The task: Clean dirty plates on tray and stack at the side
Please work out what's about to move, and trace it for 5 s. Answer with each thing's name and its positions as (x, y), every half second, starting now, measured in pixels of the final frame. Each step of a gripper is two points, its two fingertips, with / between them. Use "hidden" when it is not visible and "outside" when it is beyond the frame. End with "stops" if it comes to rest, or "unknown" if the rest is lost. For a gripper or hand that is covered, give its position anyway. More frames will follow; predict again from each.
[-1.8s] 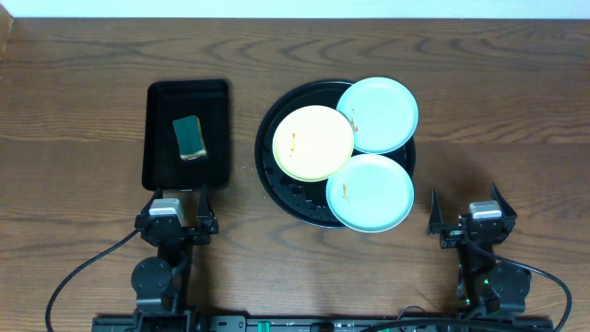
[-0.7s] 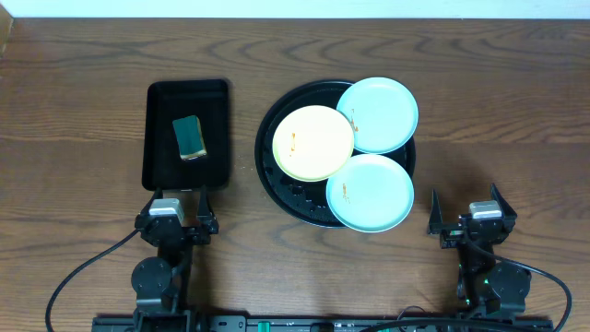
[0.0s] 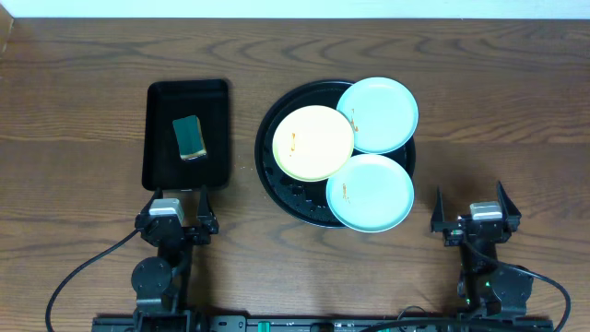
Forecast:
yellow plate: (313, 143) (313, 143) (313, 143) (313, 143) (313, 143) (313, 143) (313, 143) (313, 143) (315, 136) (318, 127) (318, 125)
robot's right gripper: (440, 187)/(495, 183) (423, 192)/(476, 177) (433, 124)/(485, 112) (373, 116)/(412, 117) (336, 127)/(358, 125) (349, 141)/(360, 140) (350, 141)/(357, 141) (353, 142)/(353, 142) (353, 135)/(353, 135) (358, 117)/(358, 117) (358, 116)/(358, 116)

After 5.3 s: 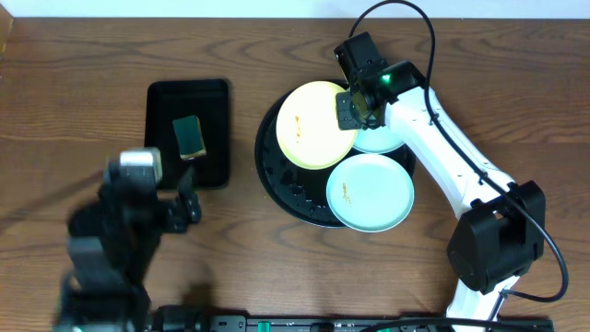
robot's left gripper: (143, 170)/(192, 170) (172, 136)/(213, 135) (166, 140)/(204, 131) (177, 151)/(211, 143) (182, 152)/(201, 148) (181, 151)/(200, 147) (169, 132)/(199, 123) (178, 121)/(190, 117) (180, 124)/(189, 121) (171, 136)/(202, 126) (189, 139)/(191, 138)

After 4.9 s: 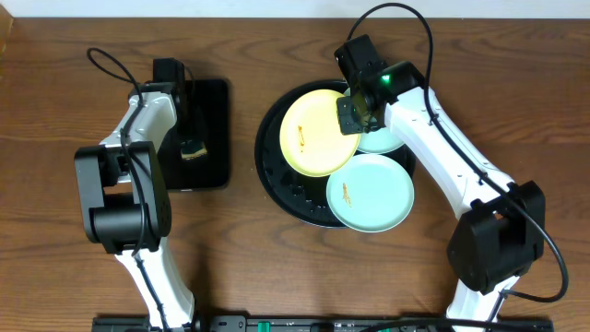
yellow plate: (321, 133) (321, 133) (322, 135) (322, 135) (322, 135) (321, 133) (321, 136) (321, 140) (322, 142) (322, 142) (321, 149)
green and yellow sponge: (191, 139) (181, 115) (182, 83) hidden hidden hidden (199, 85) hidden hidden hidden (207, 93)
robot's left gripper: (183, 141)/(197, 137) (174, 107)/(176, 106) (178, 87)/(181, 87) (175, 103)/(178, 103) (167, 104)/(170, 103) (174, 99)/(176, 99) (195, 86)/(197, 86) (181, 105)/(184, 105) (187, 104)/(189, 104) (177, 112)/(179, 112) (194, 101)/(196, 100)
robot's right gripper: (359, 120)/(359, 120) (359, 120)/(359, 120) (360, 122)/(360, 122) (360, 122)/(360, 122) (360, 121)/(360, 121) (359, 121)/(359, 121) (360, 127)/(360, 127) (361, 132)/(361, 132) (361, 132)/(361, 132) (361, 132)/(361, 132) (360, 139)/(360, 139)

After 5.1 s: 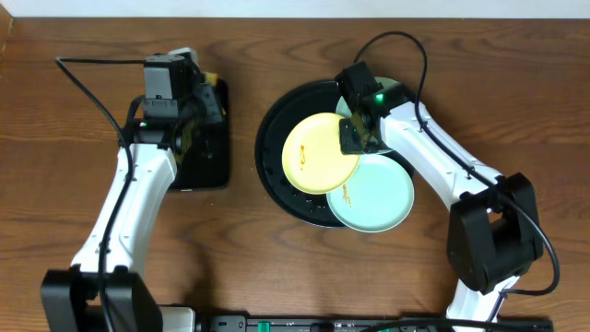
green and yellow sponge: (207, 93) (263, 128) (296, 150) (300, 153) (301, 156) (301, 156) (301, 156) (301, 156) (301, 154) (302, 151) (304, 145)
robot's left gripper: (207, 94)/(209, 94) (273, 125)/(275, 125) (291, 150)/(293, 151) (301, 152)/(303, 152) (300, 158)/(302, 159) (299, 158)/(300, 159) (299, 157)/(301, 158) (299, 157)/(301, 158) (300, 153)/(302, 154) (299, 151)/(301, 151) (303, 142)/(305, 142)

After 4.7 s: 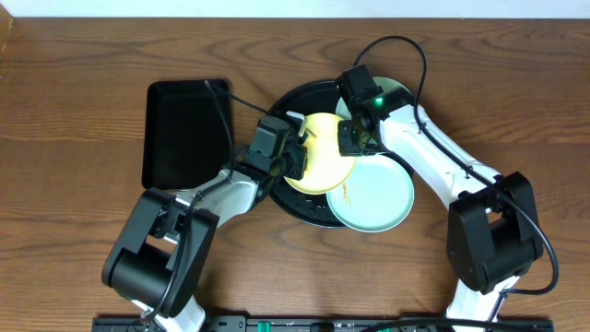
yellow plate: (317, 153) (319, 149) (317, 151) (317, 152) (316, 152) (316, 153) (316, 154) (316, 152) (316, 149) (314, 127) (313, 105)
green and yellow sponge: (302, 149) (305, 142) (301, 137) (299, 130) (297, 124) (295, 127) (294, 137) (271, 129) (248, 121) (224, 129) (200, 137)
robot's left gripper: (301, 148)/(303, 149) (304, 137)/(306, 138) (299, 130)/(301, 131) (294, 113)/(296, 113) (294, 113)/(296, 114) (295, 119)/(297, 119) (294, 132)/(296, 133) (292, 121)/(294, 121) (239, 120)/(242, 120) (171, 131)/(172, 130) (183, 142)/(185, 140)
robot's right gripper: (357, 146)/(357, 146) (358, 145)/(358, 145) (357, 145)/(357, 145) (357, 146)/(357, 146) (356, 145)/(356, 145) (356, 144)/(356, 144) (356, 144)/(356, 144) (356, 144)/(356, 144) (355, 133)/(355, 133) (358, 88)/(358, 88) (325, 80)/(325, 80)

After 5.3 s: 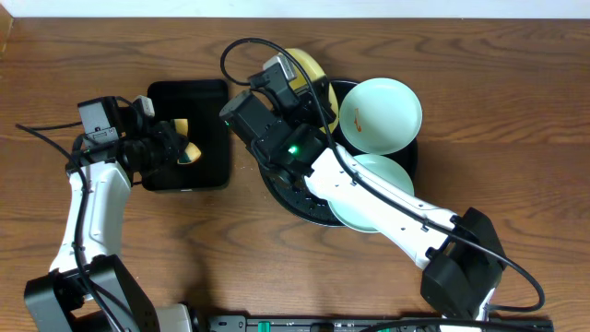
yellow plate: (312, 92) (388, 81) (446, 85) (476, 113) (489, 124) stops
light blue plate: (370, 193) (370, 193) (370, 193) (370, 193) (370, 193) (370, 193) (370, 193) (369, 196) (368, 192) (363, 158) (348, 136)
robot's left gripper: (183, 141)/(185, 140) (184, 148)/(189, 145) (185, 147)/(187, 146) (185, 147)/(187, 146) (186, 149)/(188, 148) (187, 153)/(189, 152) (188, 154)/(189, 153) (188, 154)/(189, 153) (188, 154)/(189, 153) (188, 154)/(189, 153) (203, 143)/(205, 143)
robot's right gripper: (325, 82)/(325, 82) (377, 76)/(377, 76) (529, 102)/(529, 102) (524, 133)/(539, 144) (504, 110)/(528, 124) (411, 152)/(439, 155) (411, 193)/(427, 196) (406, 207)/(415, 210) (407, 205)/(407, 205) (406, 153)/(406, 153) (392, 130)/(392, 130)

